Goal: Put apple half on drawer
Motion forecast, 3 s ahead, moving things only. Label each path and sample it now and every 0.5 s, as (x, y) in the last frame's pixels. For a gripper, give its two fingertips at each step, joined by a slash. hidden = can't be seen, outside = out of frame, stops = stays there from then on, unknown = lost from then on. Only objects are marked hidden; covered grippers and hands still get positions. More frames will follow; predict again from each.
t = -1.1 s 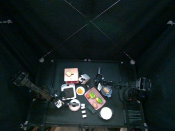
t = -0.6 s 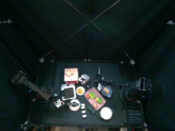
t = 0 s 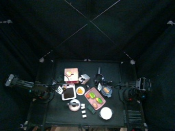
apple half: (64, 88) (69, 80) (72, 77) stops
left gripper: (65, 86)/(64, 90) (70, 78)/(70, 82) (72, 75)/(73, 79) (73, 74)/(74, 78) (73, 74)/(74, 78) (73, 74)/(74, 79) (73, 74)/(74, 80)

